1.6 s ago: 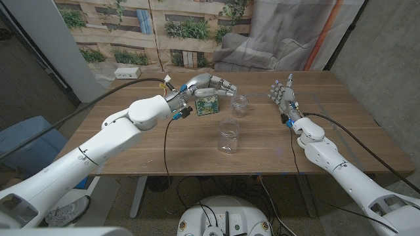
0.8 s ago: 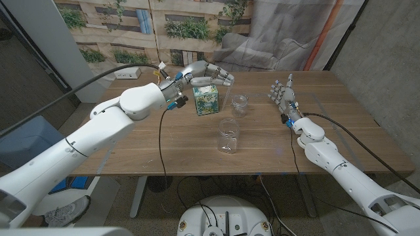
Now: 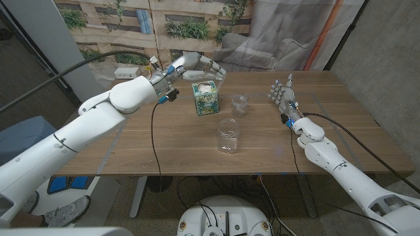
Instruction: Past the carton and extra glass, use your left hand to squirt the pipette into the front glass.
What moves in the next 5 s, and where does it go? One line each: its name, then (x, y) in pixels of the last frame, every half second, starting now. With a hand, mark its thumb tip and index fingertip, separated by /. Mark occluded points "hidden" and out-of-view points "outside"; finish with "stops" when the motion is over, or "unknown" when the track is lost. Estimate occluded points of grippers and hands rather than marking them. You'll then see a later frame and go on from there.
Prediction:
clear plastic pipette: (219, 88) (216, 91) (213, 93) (212, 97) (212, 100) (212, 102) (212, 103) stops
left robot hand: (222, 79)/(226, 74) (218, 80)/(220, 76) (213, 83)/(215, 78) (211, 86)/(213, 82) (211, 89)/(213, 85) (211, 92)/(213, 88) (211, 93)/(214, 90) (212, 94)/(214, 91) stops

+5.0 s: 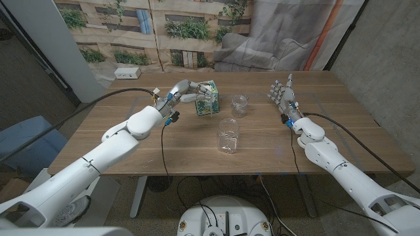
clear plastic pipette: (211, 106) (212, 106) (213, 107) (213, 107) (213, 108) (212, 106) (208, 104) (202, 103) (197, 103) (190, 104) (184, 107)
left robot hand: (210, 97)/(213, 94) (210, 97)/(212, 94) (210, 98)/(212, 94) (210, 98)/(212, 94) (209, 98)/(211, 94) (209, 96)/(211, 92) (207, 94)/(209, 91) (204, 93)/(207, 90) (201, 94)/(204, 91) (196, 96)/(198, 92) (189, 99)/(191, 96)

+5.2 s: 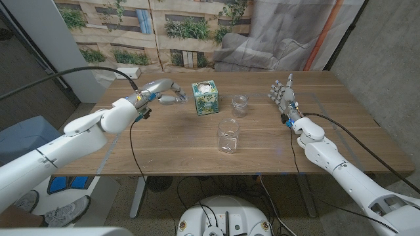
clear plastic pipette: (180, 108) (175, 113) (169, 117) stops
left robot hand: (186, 101)/(187, 98) (180, 107)/(182, 104) (177, 113)/(178, 109) (176, 115)/(177, 112) (177, 118)/(178, 115) (180, 120)/(181, 118) (180, 121)/(182, 117) (181, 125)/(184, 114) (183, 126)/(186, 111) (183, 120)/(186, 106) (180, 110)/(179, 97)

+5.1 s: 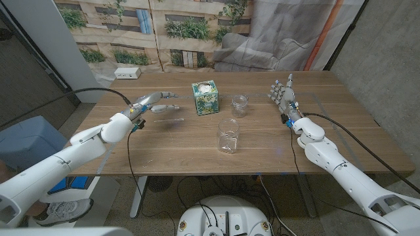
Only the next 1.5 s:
left robot hand: (179, 108)/(178, 96) (172, 99)/(170, 90) (165, 92)/(163, 87) (161, 89)/(159, 85)

